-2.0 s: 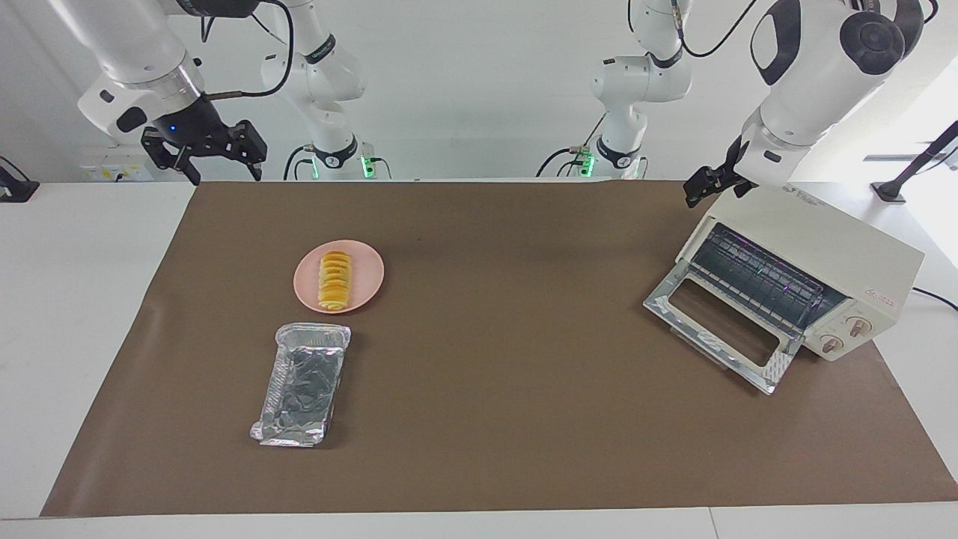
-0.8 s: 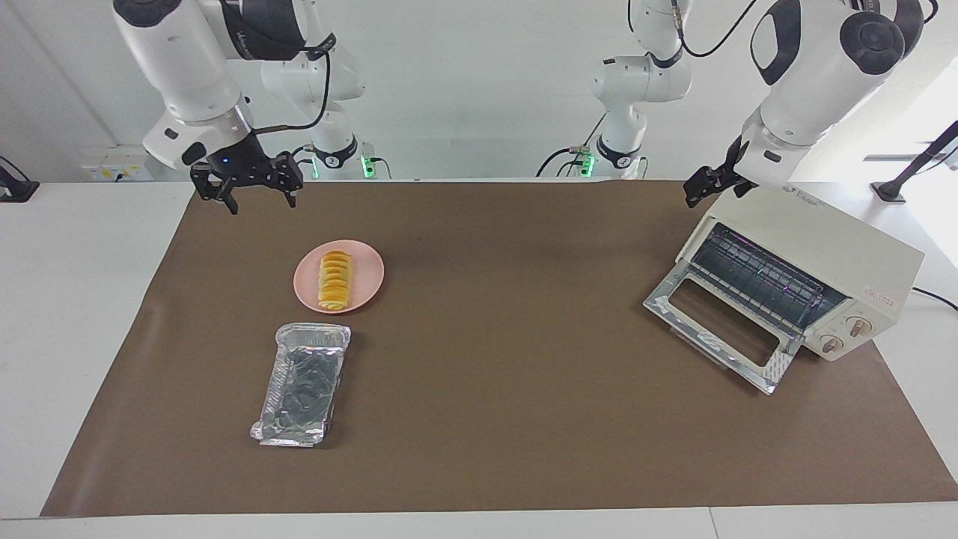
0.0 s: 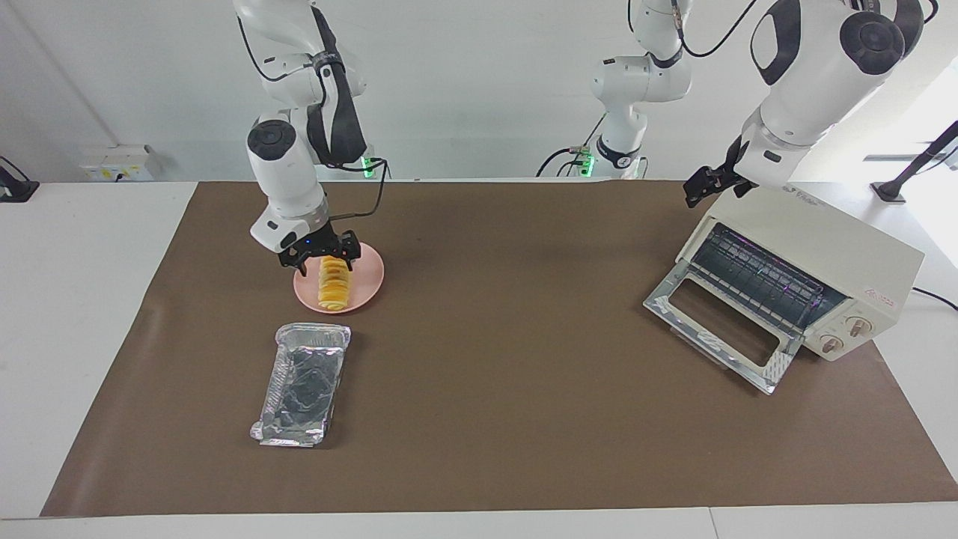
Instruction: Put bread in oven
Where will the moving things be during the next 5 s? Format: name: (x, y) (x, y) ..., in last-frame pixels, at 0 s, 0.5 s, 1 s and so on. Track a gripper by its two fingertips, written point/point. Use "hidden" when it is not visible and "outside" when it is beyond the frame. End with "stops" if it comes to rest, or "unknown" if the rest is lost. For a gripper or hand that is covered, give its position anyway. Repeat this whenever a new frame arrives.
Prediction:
yellow ridged bread: (335, 280) (335, 280) (335, 280) (335, 280) (330, 274) (314, 283) (297, 313) (297, 351) (301, 391) stops
robot's right gripper: (306, 273)/(348, 269) (313, 293)/(353, 289) (313, 301)/(352, 297) (328, 302)/(342, 301) (326, 294)/(332, 293) (304, 301)/(311, 301) (284, 338)/(291, 338) (284, 402)/(291, 402) (283, 421)/(290, 421) (297, 420)/(304, 420) (272, 401)/(315, 398)

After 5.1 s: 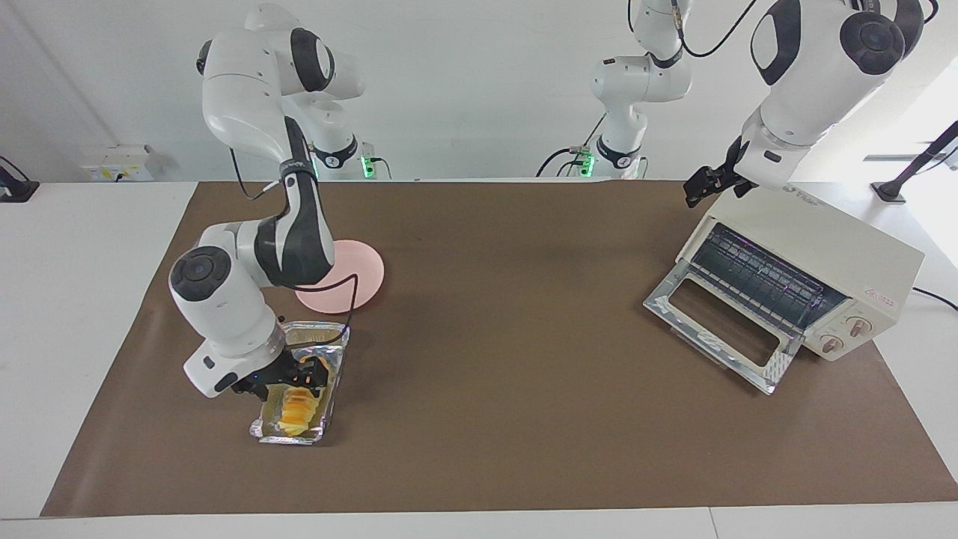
yellow ridged bread: (305, 395) (305, 395) (305, 395) (305, 394) (306, 388) (333, 356) (414, 324) (499, 312) (520, 317) stops
aluminium foil tray: (304, 383) (304, 383) (304, 383) (304, 382) (306, 376) (331, 343) (413, 312) (500, 301) (521, 307) stops
robot's right gripper: (267, 397)/(314, 394) (235, 394)/(287, 388) (235, 404)/(283, 399) (254, 401)/(270, 399) (265, 402)/(266, 402) (292, 364)/(293, 363) (413, 312)/(414, 312) (487, 307)/(488, 307) (491, 325)/(492, 325) (475, 318)/(498, 316) (373, 290)/(422, 291)

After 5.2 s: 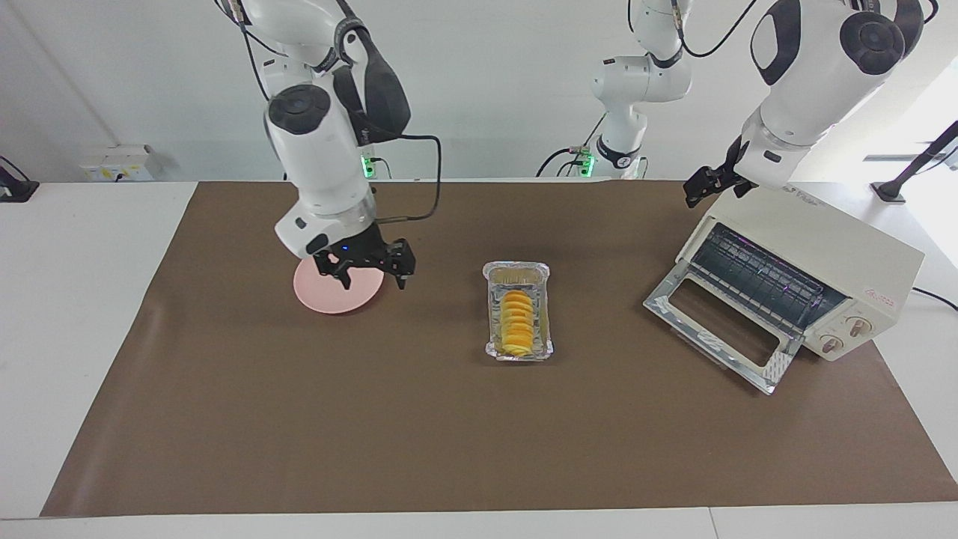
robot's left gripper: (693, 204)/(737, 193) (693, 204)/(737, 193) (693, 204)/(737, 193) (693, 204)/(737, 193) (693, 204)/(737, 193) (679, 203)/(724, 195) (535, 232)/(580, 226) (466, 285)/(507, 280) (471, 305)/(501, 301) (478, 313)/(495, 311) (487, 312)/(488, 312)
robot's right gripper: (322, 282)/(373, 281) (212, 236)/(269, 230) (174, 183)/(234, 176) (176, 171)/(234, 166) (176, 169)/(234, 164) stops

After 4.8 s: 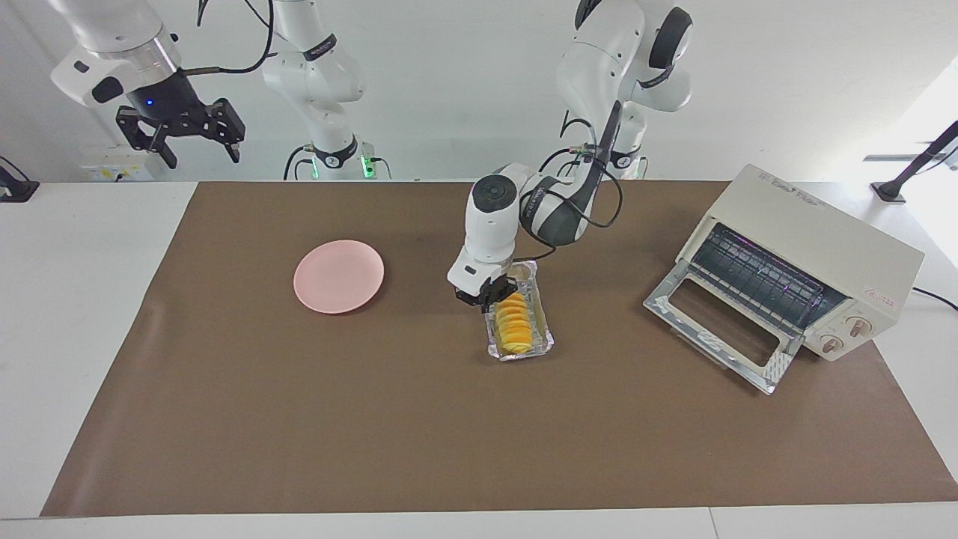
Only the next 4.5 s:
yellow ridged bread: (512, 320) (535, 311) (719, 311) (746, 304) (771, 295) stops
aluminium foil tray: (513, 310) (534, 301) (713, 299) (738, 293) (765, 286) stops
robot's left gripper: (482, 316)/(488, 315) (510, 311)/(510, 311) (674, 321)/(674, 320) (713, 317)/(713, 317) (754, 307)/(754, 307) (750, 297)/(750, 297) (737, 308)/(752, 291) (728, 286)/(765, 265) (717, 229)/(763, 218) (706, 200)/(754, 196)

